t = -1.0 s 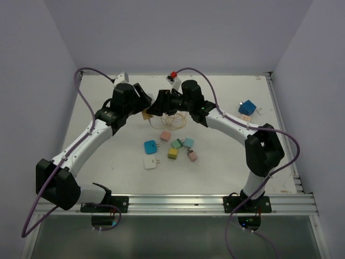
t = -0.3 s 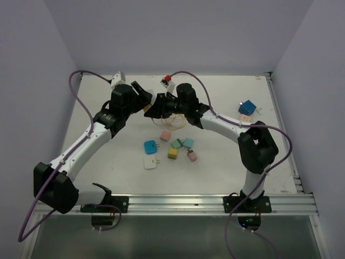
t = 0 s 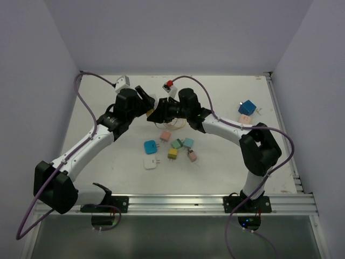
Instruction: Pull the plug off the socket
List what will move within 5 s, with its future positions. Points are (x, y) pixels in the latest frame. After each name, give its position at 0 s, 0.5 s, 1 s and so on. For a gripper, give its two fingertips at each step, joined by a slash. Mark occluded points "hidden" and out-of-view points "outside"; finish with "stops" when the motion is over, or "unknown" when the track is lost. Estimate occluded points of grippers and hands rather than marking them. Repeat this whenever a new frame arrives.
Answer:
white cube socket: (151, 101) (141, 93) (122, 81) (128, 86) (140, 103) (146, 110) (153, 111) hidden hidden hidden (177, 114)
yellow plug with cable: (151, 113) (157, 122) (164, 134) (175, 118) (177, 128) stops
robot's left gripper: (142, 105)/(152, 99) (146, 105)/(156, 99) (111, 85)/(120, 77) (119, 89)/(130, 85) (134, 104)/(144, 103) (138, 110)/(148, 109) (145, 113)/(155, 109) (148, 115)/(156, 109) (153, 117)/(160, 108) (154, 118)/(161, 110) (129, 109)/(145, 99)
robot's right gripper: (149, 119)/(152, 118) (154, 122)/(157, 120) (164, 142)/(167, 141) (174, 121)/(178, 121) (173, 128)/(180, 128) (171, 121)/(183, 120) (154, 121)/(166, 117) (150, 120)/(160, 116) (150, 119)/(160, 116) (153, 121)/(162, 118) (173, 121)/(183, 121)

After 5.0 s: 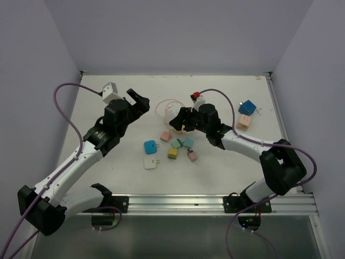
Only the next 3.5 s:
white cube socket: (175, 114) (216, 112) (224, 118) stops
robot's left gripper: (132, 109)/(147, 99) (104, 124)/(124, 120) (99, 124)/(120, 121) (99, 124)/(119, 120) (96, 123)/(117, 119) (89, 126)/(110, 120) (67, 126)/(90, 119) (64, 135)/(87, 129)
robot's right gripper: (171, 122)/(180, 121) (209, 111)/(217, 117) (218, 113)/(224, 122) (219, 111)/(226, 124) (225, 114)/(232, 128) (244, 110)/(259, 121) (273, 124)/(297, 133) (268, 134)/(292, 140)

